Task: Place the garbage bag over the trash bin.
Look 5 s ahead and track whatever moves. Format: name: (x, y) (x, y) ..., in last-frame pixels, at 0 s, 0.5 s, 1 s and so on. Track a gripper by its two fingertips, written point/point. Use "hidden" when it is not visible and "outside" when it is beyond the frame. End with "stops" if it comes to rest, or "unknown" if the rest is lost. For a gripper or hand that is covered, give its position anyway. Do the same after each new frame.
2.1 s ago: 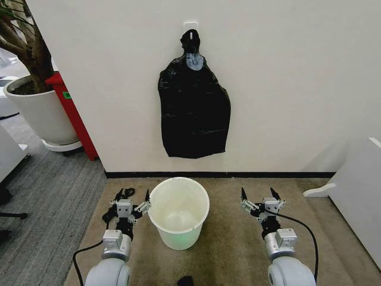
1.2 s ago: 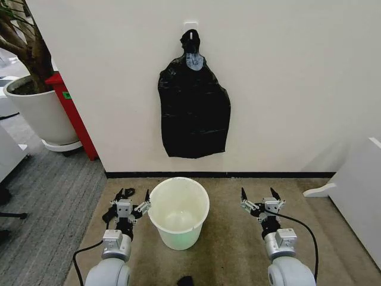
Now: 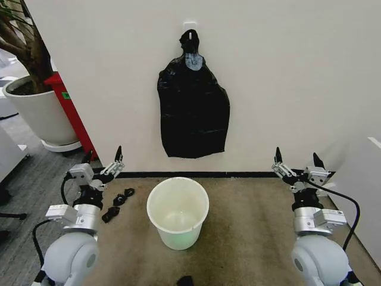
robot's left gripper: (91, 152)/(118, 148) (83, 160)/(111, 156) (84, 164)/(111, 159) (81, 167)/(109, 162) (85, 167)/(112, 163) (87, 170)/(114, 165) (87, 171)/(114, 167) (85, 175)/(112, 170) (82, 178)/(110, 173) stops
robot's right gripper: (312, 152)/(281, 148) (279, 129)/(252, 129) (256, 116)/(232, 115) (225, 94)/(202, 93) (232, 81)/(206, 82) (216, 80)/(192, 77) (205, 72)/(183, 61) (203, 66)/(186, 49) (208, 68)/(195, 49) (201, 65)/(194, 56) (195, 66)/(193, 63)

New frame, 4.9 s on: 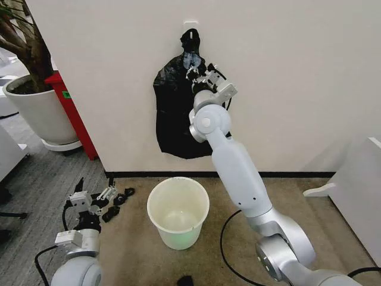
black garbage bag: (190, 107) (190, 108) (191, 108) (195, 107) (198, 106) (195, 107) (193, 109) stops
robot's right gripper: (196, 66)/(193, 63) (188, 66)/(188, 65) (182, 80)/(182, 80) (185, 99)/(185, 99) (189, 120)/(189, 120) (185, 142)/(185, 142) (182, 158)/(182, 158) (183, 165)/(183, 165) (183, 169)/(183, 169) (182, 173)/(182, 173) (185, 169)/(183, 168)

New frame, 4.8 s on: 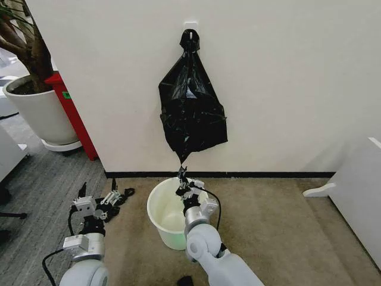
robot's left gripper: (85, 184)/(112, 179) (85, 183)/(112, 178) (83, 178)/(110, 173) (83, 178)/(110, 172) (84, 172)/(111, 167) (122, 142)/(143, 141) (168, 85)/(187, 84) (187, 93)/(205, 91) (166, 98)/(186, 96) (196, 98)/(213, 96) (190, 101)/(207, 99)
robot's right gripper: (181, 175)/(181, 174) (204, 158)/(194, 157) (244, 142)/(216, 142) (227, 173)/(201, 177) (236, 137)/(207, 144) (247, 103)/(219, 107) (251, 110)/(223, 113) (257, 114)/(229, 115) (244, 117)/(217, 119) (254, 115)/(226, 116) (258, 115)/(229, 115)

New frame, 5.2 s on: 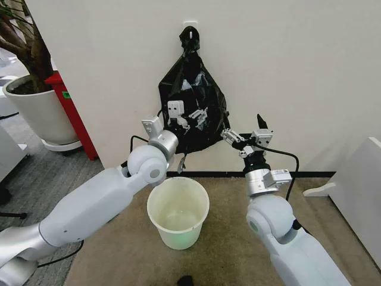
black garbage bag: (192, 109) (192, 108) (188, 109) (185, 109) (188, 109) (189, 107) (189, 107) (188, 106) (193, 118) (197, 138) (188, 152)
robot's left gripper: (192, 105)/(206, 104) (188, 103)/(190, 103) (162, 97)/(162, 97) (152, 100)/(152, 100) (154, 98)/(154, 98) (154, 98)/(154, 98) (152, 98)/(152, 98) (150, 99)/(150, 99) (160, 122)/(160, 122) (161, 129)/(161, 129) (136, 118)/(136, 118)
robot's right gripper: (258, 114)/(229, 114) (256, 116)/(228, 116) (239, 114)/(212, 116) (206, 102)/(178, 108) (192, 104)/(167, 114) (204, 103)/(183, 111) (201, 101)/(192, 104) (197, 100)/(197, 100) (221, 114)/(221, 114) (234, 124)/(234, 124) (243, 116)/(243, 116)

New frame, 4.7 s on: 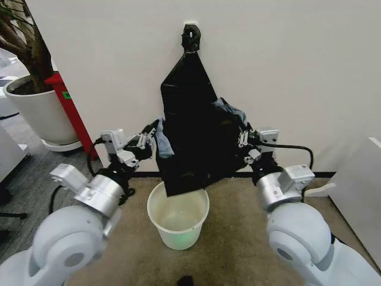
black garbage bag: (198, 148) (182, 156) (166, 163) (173, 158) (170, 160) (168, 153) (177, 144) (181, 145) (176, 151) (174, 162) (175, 175)
robot's left gripper: (153, 122)/(153, 122) (115, 109)/(115, 109) (101, 86)/(101, 86) (117, 93)/(117, 93) (120, 91)/(120, 91) (136, 85)/(136, 85) (142, 63)/(142, 63) (143, 85)/(143, 85) (146, 94)/(146, 94) (154, 123)/(154, 123) (159, 134)/(159, 134)
robot's right gripper: (243, 117)/(242, 117) (236, 123)/(235, 123) (223, 112)/(223, 112) (228, 105)/(227, 105) (219, 109)/(219, 109) (204, 105)/(204, 105) (213, 97)/(213, 97) (207, 108)/(207, 108) (191, 127)/(191, 127) (182, 137)/(182, 137) (187, 146)/(186, 146)

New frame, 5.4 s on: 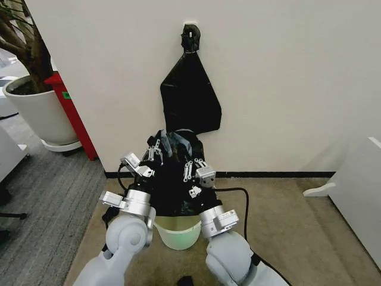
black garbage bag: (175, 173) (174, 170) (173, 161) (180, 163) (186, 164) (184, 167) (181, 169) (179, 166) (181, 160) (185, 154) (188, 158)
robot's left gripper: (159, 133)/(159, 133) (157, 126)/(157, 126) (169, 108)/(169, 108) (189, 115)/(189, 115) (223, 142)/(223, 142) (213, 140)/(213, 140) (190, 125)/(190, 125) (183, 108)/(183, 108) (193, 96)/(193, 96) (207, 92)/(207, 92) (208, 106)/(208, 106)
robot's right gripper: (187, 145)/(187, 145) (189, 142)/(189, 142) (194, 122)/(194, 122) (204, 129)/(204, 129) (221, 132)/(220, 132) (220, 132)/(220, 132) (216, 130)/(216, 130) stops

